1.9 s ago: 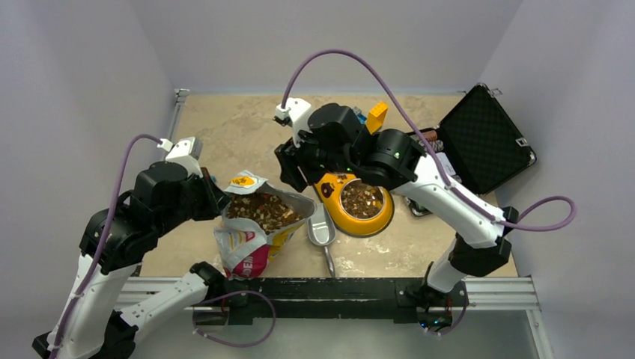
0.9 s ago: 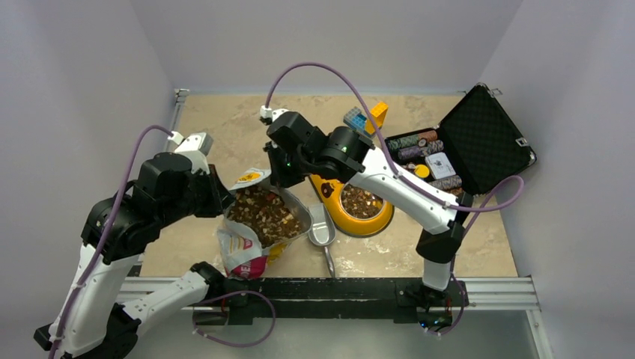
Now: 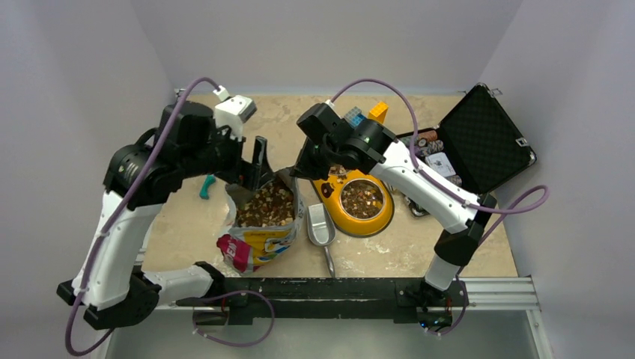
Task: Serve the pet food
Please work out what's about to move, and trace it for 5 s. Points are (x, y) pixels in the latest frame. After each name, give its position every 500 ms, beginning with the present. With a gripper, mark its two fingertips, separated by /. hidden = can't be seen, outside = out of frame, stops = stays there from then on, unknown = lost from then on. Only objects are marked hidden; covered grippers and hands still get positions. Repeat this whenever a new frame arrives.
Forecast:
robot's left gripper: (244, 161)/(273, 175) (274, 183)/(295, 198) (269, 176)/(293, 191) (275, 181)/(287, 187) (276, 188)/(276, 188) (280, 193)/(280, 193) (282, 194)/(282, 194) (278, 196)/(278, 196) (228, 198)/(247, 206) (223, 211)/(246, 221) (235, 209)/(235, 209)
robot's right gripper: (294, 172)/(294, 172) (293, 166)/(293, 166) (291, 164)/(291, 164) (291, 163)/(291, 163) (297, 144)/(310, 142) (300, 174)/(307, 156) (291, 178)/(292, 152) (282, 188)/(279, 172) (284, 175)/(284, 175) (286, 173)/(286, 173) (289, 168)/(289, 168)

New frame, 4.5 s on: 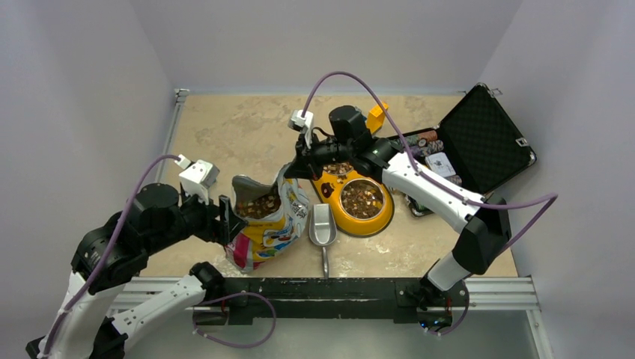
pet food bag: (266, 219) (261, 210) (259, 204) (262, 208) (264, 208) (265, 208) (266, 208) (266, 209) (268, 209) (265, 211) (260, 213)
robot's left gripper: (225, 210)/(248, 221) (233, 207)/(233, 207) (205, 193)/(205, 193) (207, 198)/(209, 199) (169, 219)/(183, 208) (221, 199)/(226, 179) (214, 197)/(214, 168) (218, 206)/(220, 181) (215, 204)/(215, 204) (211, 205)/(211, 205) (209, 207)/(209, 207)
robot's right gripper: (286, 173)/(286, 173) (289, 166)/(289, 166) (300, 166)/(300, 166) (309, 180)/(309, 180) (310, 181)/(310, 181) (310, 181)/(310, 181) (310, 181)/(310, 181) (309, 181)/(310, 181) (308, 181)/(309, 180) (298, 201)/(303, 167) (281, 204)/(277, 172)

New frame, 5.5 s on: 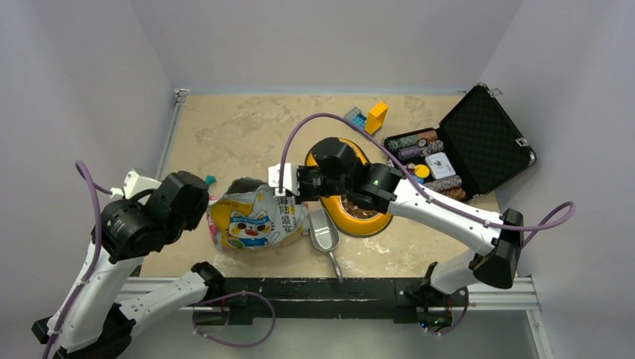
robot's left gripper: (202, 200)/(202, 200) (201, 180)/(201, 180) (201, 186)/(202, 184) (216, 228)/(228, 196) (244, 215)/(252, 180) (244, 208)/(249, 181) (241, 204)/(242, 198) (239, 206)/(240, 197) (238, 200)/(238, 199) (234, 204)/(234, 204) (230, 199)/(230, 199)
robot's right gripper: (283, 187)/(283, 187) (294, 192)/(294, 192) (289, 197)/(289, 197) (285, 196)/(285, 196) (284, 197)/(284, 197) (284, 197)/(284, 197) (278, 209)/(281, 186) (270, 202)/(271, 194) (274, 200)/(274, 200) (268, 198)/(268, 196) (272, 201)/(272, 200)

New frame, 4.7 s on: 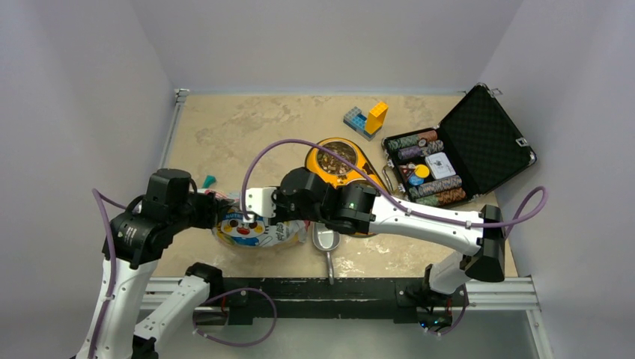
robot's left gripper: (231, 202)/(231, 201) (232, 201)/(232, 201) (232, 202)/(232, 202) (230, 203)/(230, 203) (243, 201)/(243, 194) (244, 197)/(244, 197) (244, 197)/(244, 197) (243, 197)/(243, 197) (249, 193)/(249, 193) (248, 191)/(248, 191) (222, 195)/(222, 193)
robot's right gripper: (271, 197)/(271, 197) (270, 207)/(270, 193) (255, 196)/(255, 196) (280, 196)/(280, 196) (280, 197)/(280, 197) (262, 199)/(262, 188) (257, 195)/(257, 195) (278, 193)/(278, 193) (277, 193)/(278, 188) (288, 184)/(288, 184) (288, 185)/(288, 185)

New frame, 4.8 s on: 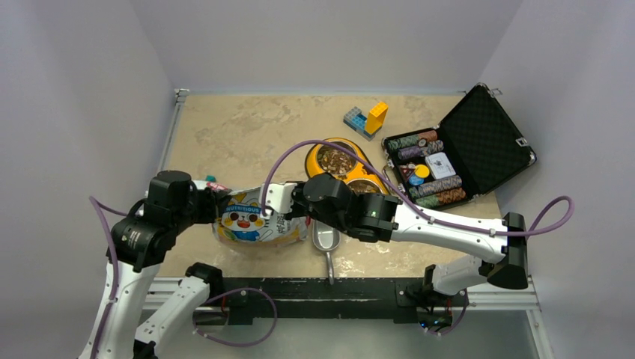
robot's left gripper: (230, 196)/(229, 191) (222, 194)/(222, 194) (218, 196)/(218, 196) (209, 196)/(209, 193) (205, 196)/(205, 196) (201, 198)/(201, 195) (199, 195)/(199, 195) (195, 194)/(195, 194) (225, 207)/(224, 192) (246, 190)/(246, 188) (246, 190)/(246, 190)
robot's right gripper: (288, 184)/(288, 184) (284, 191)/(285, 182) (257, 194)/(256, 187) (260, 193)/(260, 193) (266, 192)/(266, 187) (271, 193)/(271, 193) (272, 194)/(272, 194) (274, 195)/(274, 195) (274, 194)/(274, 188) (272, 192)/(272, 184) (259, 195)/(259, 183)

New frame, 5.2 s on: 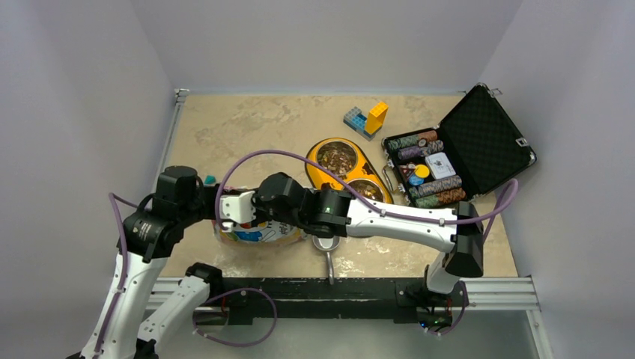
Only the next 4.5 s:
robot's left gripper: (246, 192)/(246, 192) (246, 194)/(246, 194) (250, 189)/(250, 188) (253, 187)/(253, 187) (252, 189)/(252, 189) (251, 189)/(251, 189) (250, 190)/(249, 187) (230, 194)/(228, 181) (171, 167)/(170, 155) (101, 164)/(99, 157)
robot's right gripper: (254, 191)/(254, 190) (271, 191)/(271, 191) (272, 190)/(272, 187) (271, 185)/(271, 185) (287, 185)/(287, 185) (299, 182)/(300, 182) (304, 187)/(309, 171) (317, 202)/(333, 170) (394, 168)/(427, 154) (448, 155)/(474, 147)

